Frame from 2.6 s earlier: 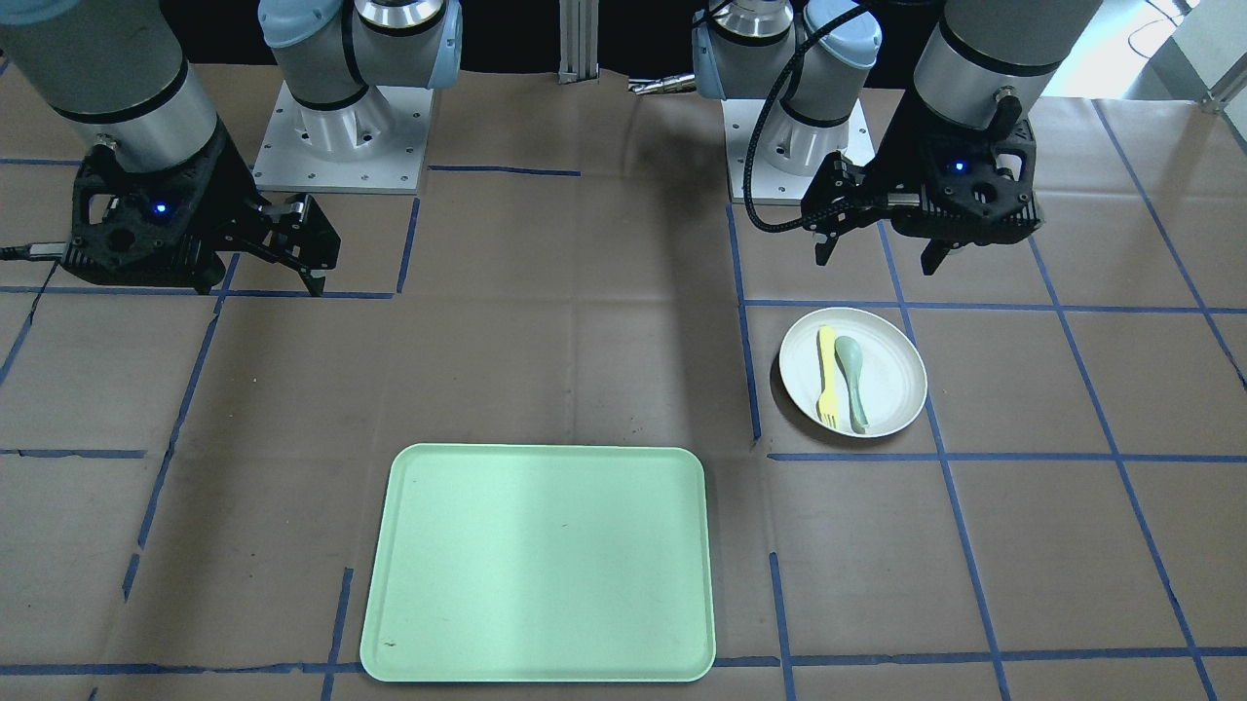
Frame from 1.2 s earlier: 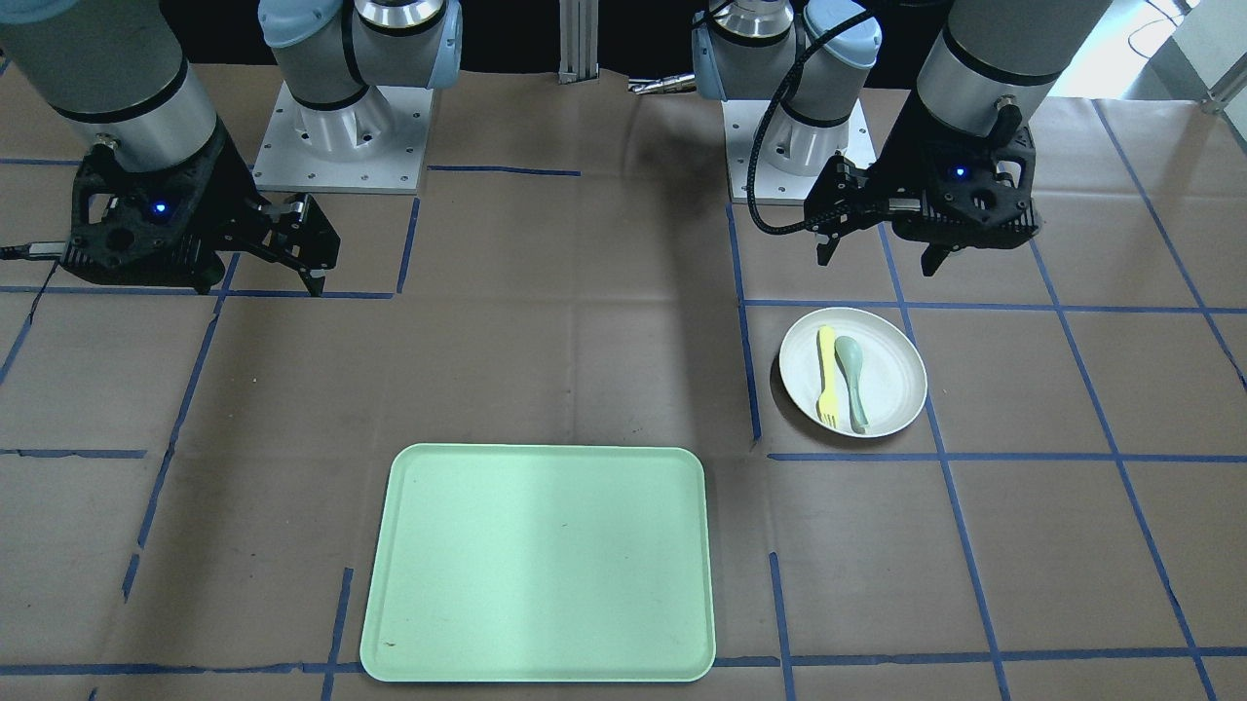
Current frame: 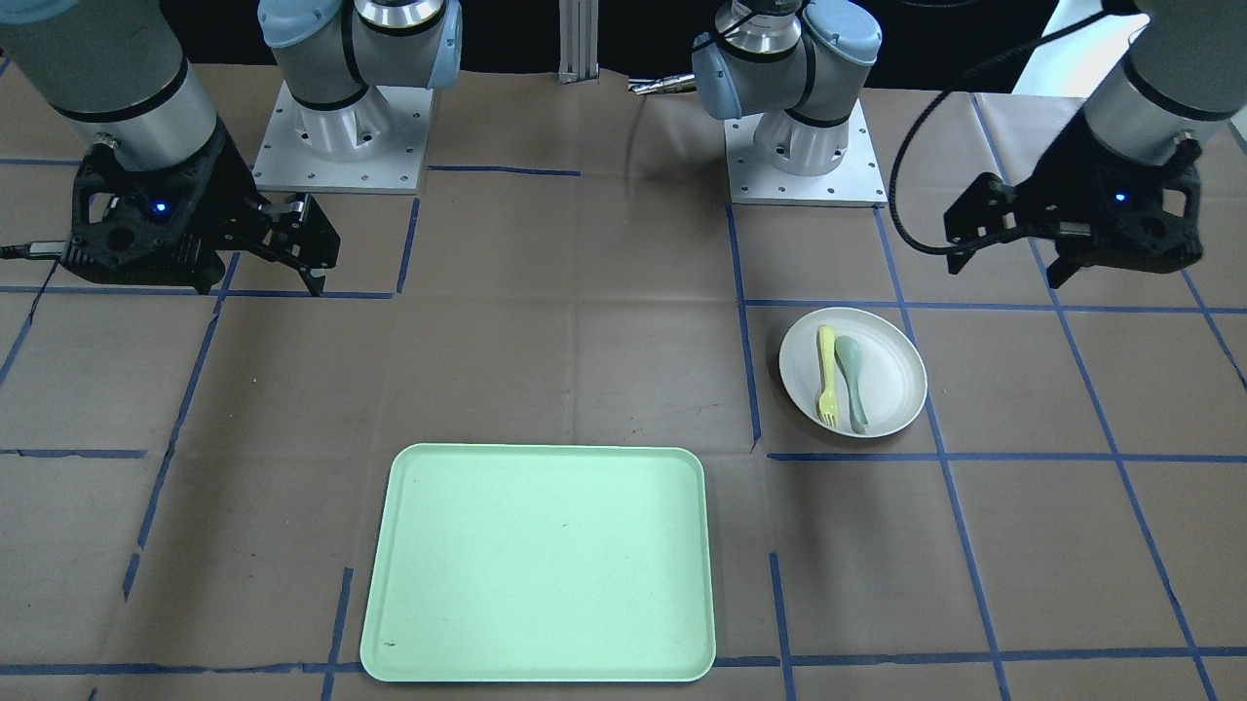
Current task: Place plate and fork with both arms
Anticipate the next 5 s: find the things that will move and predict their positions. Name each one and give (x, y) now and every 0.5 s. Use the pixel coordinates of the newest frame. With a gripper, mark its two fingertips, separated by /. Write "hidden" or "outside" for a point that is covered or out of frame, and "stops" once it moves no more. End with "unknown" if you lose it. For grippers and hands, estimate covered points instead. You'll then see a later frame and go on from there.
white round plate: (853, 372) (853, 372) (853, 372) (853, 372) (853, 372) (852, 371) (849, 370) (849, 371) (848, 372) (802, 394) (743, 422)
yellow plastic fork: (826, 376) (826, 376) (826, 376) (826, 376) (826, 376) (825, 376) (824, 376) (824, 378) (824, 379) (778, 402) (718, 432)
grey-green spoon: (851, 382) (851, 382) (851, 382) (851, 382) (851, 382) (850, 381) (848, 380) (849, 381) (849, 381) (804, 404) (745, 432)
robot's left gripper: (1070, 287)/(983, 274) (1076, 380)/(1003, 368) (997, 407)/(936, 393) (956, 404)/(899, 384) (933, 396)/(886, 377) (919, 392)/(899, 385) (914, 391)/(904, 387) (925, 388)/(922, 387) (921, 381)/(919, 381) (890, 377)/(887, 376) (828, 410)/(825, 410)

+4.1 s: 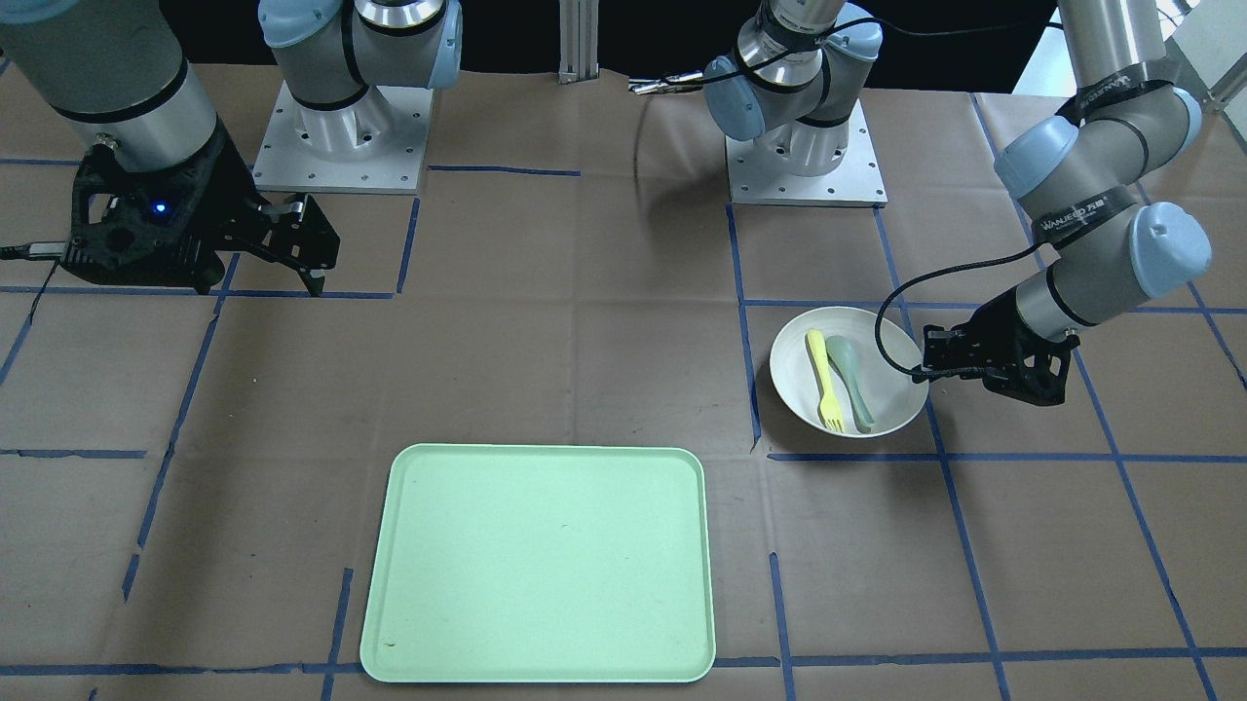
white round plate: (848, 372) (789, 400) (729, 431) (655, 488) (591, 537) (579, 546) (568, 555) stops
yellow plastic fork: (824, 380) (764, 409) (703, 441) (631, 498) (569, 547) (558, 555) (546, 564) stops
grey-green spoon: (850, 382) (791, 410) (731, 441) (660, 496) (598, 545) (588, 553) (577, 562) stops
robot's left gripper: (917, 379)/(915, 378) (877, 380)/(875, 379) (811, 426)/(808, 426) (716, 515)/(713, 515) (655, 545)/(652, 545) (644, 554)/(642, 553) (645, 555)/(642, 555) (662, 556)/(631, 552) (710, 517)/(637, 506) (790, 388)/(703, 376) (836, 258)/(743, 247)

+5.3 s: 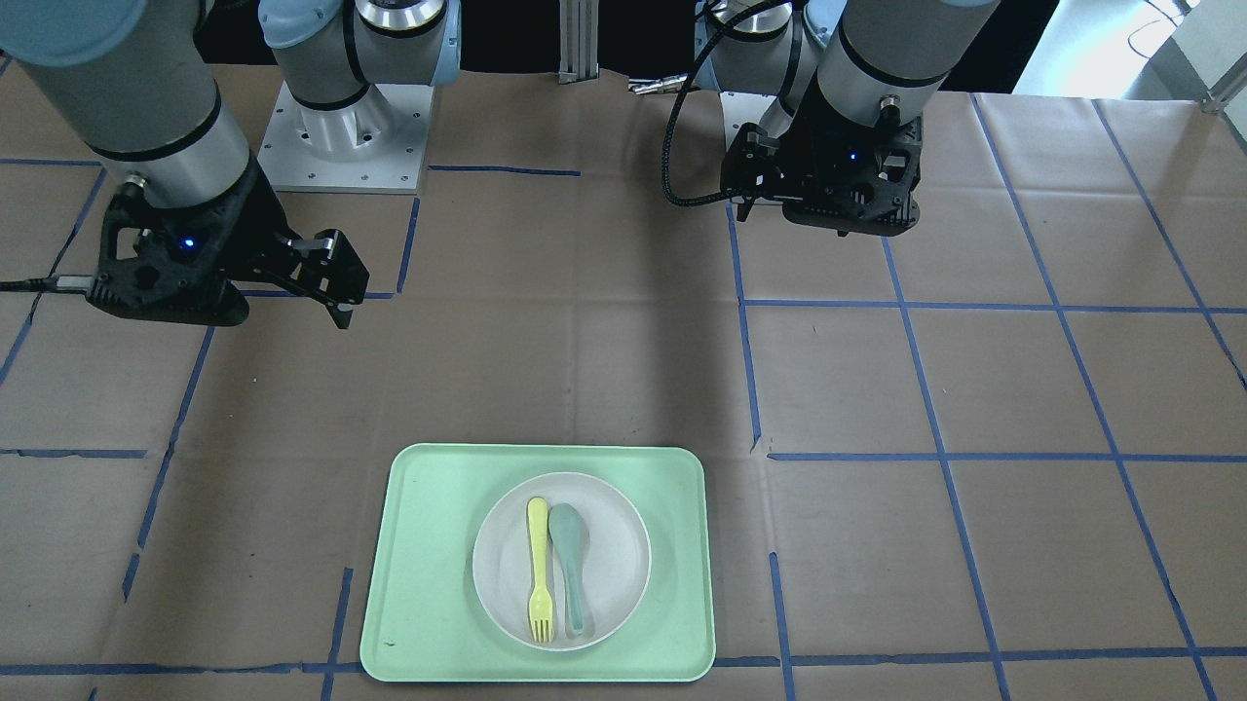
robot's left gripper: (836, 229)/(746, 215) (843, 264)/(753, 248) stops
robot's right gripper: (352, 330)/(251, 322) (460, 410)/(360, 399) (545, 475)/(450, 465) (557, 529)/(473, 520) (547, 549)/(491, 543) (543, 551)/(500, 546) (546, 561)/(504, 557) (546, 562)/(506, 558) (548, 561)/(508, 557) (548, 561)/(512, 558) (543, 562)/(520, 560)

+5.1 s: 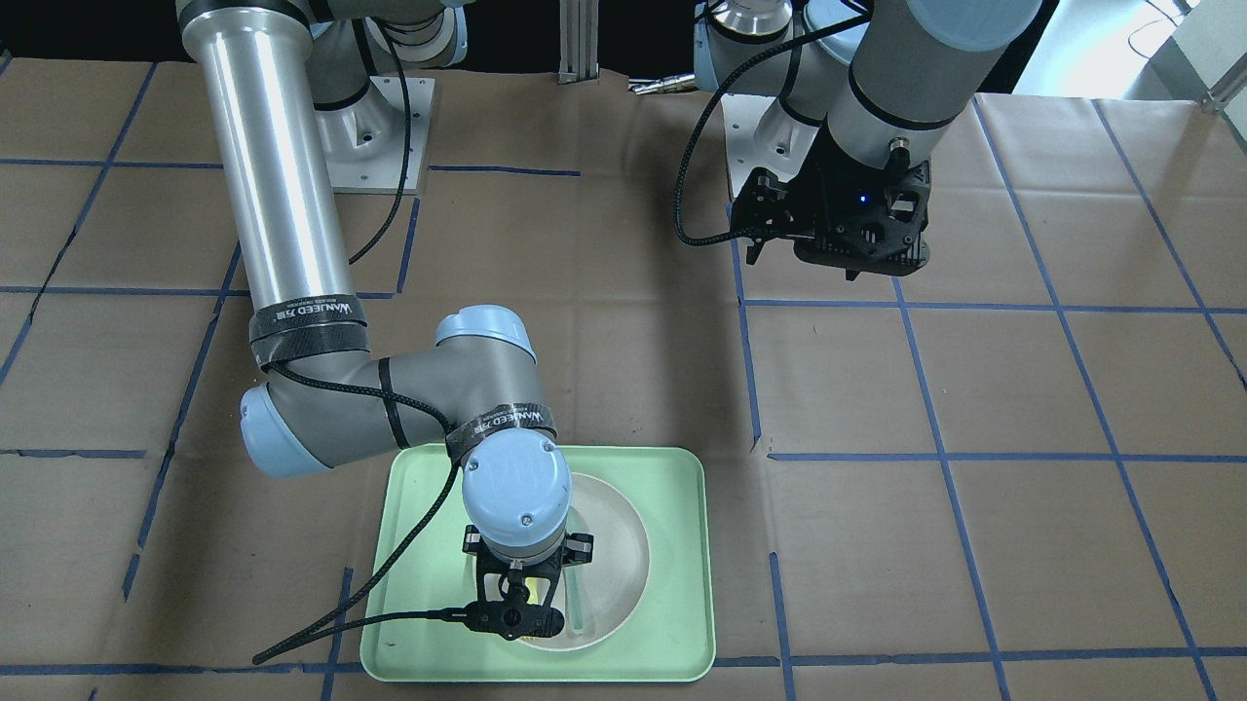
yellow plastic fork: (536, 569) (532, 567) (528, 551) (524, 534) (474, 534) (427, 534) (427, 545) (428, 556) (427, 562) stops
robot's right gripper: (541, 562)/(521, 560) (536, 562)/(529, 561) (537, 560)/(530, 559) (534, 523)/(527, 522) (486, 524)/(479, 524) (437, 533)/(429, 533) (433, 541)/(426, 541) (439, 555)/(433, 555) (449, 560)/(414, 559) (450, 553)/(373, 551) (390, 483)/(301, 481)

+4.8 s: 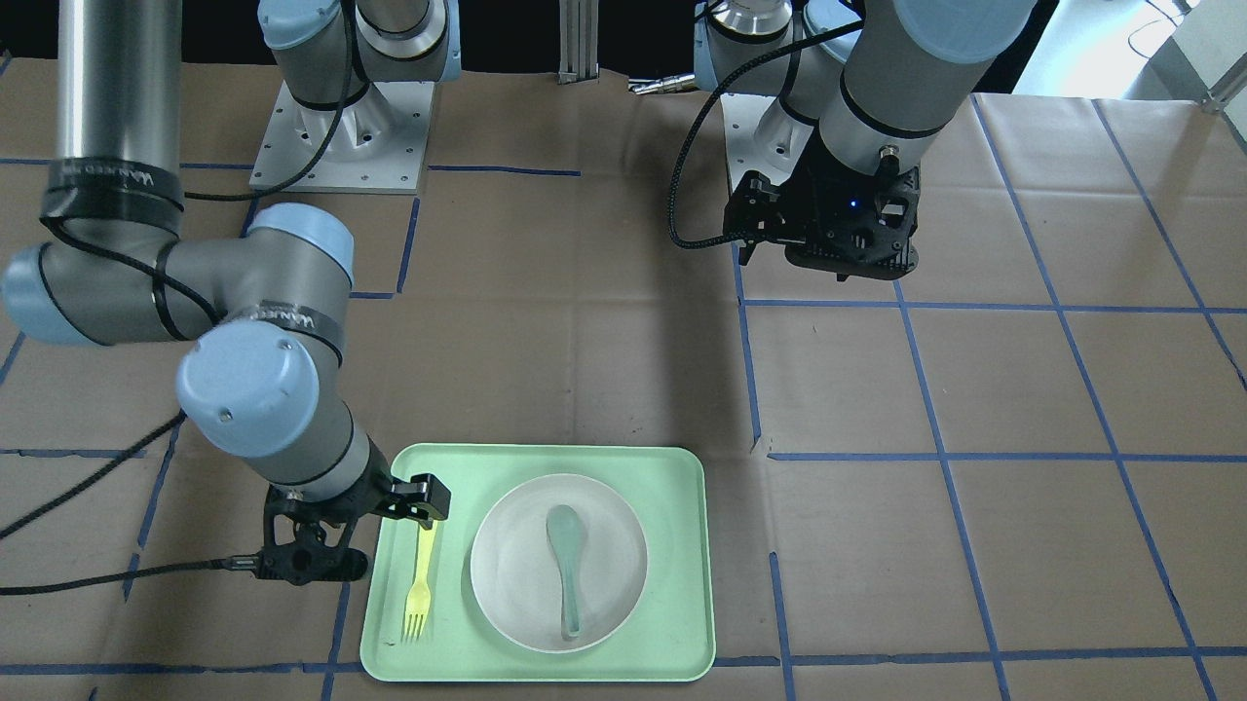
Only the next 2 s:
robot's right gripper: (421, 517)/(336, 515) (349, 427)/(254, 423) (323, 329)/(222, 322) (321, 301)/(219, 295) (325, 284)/(226, 277)

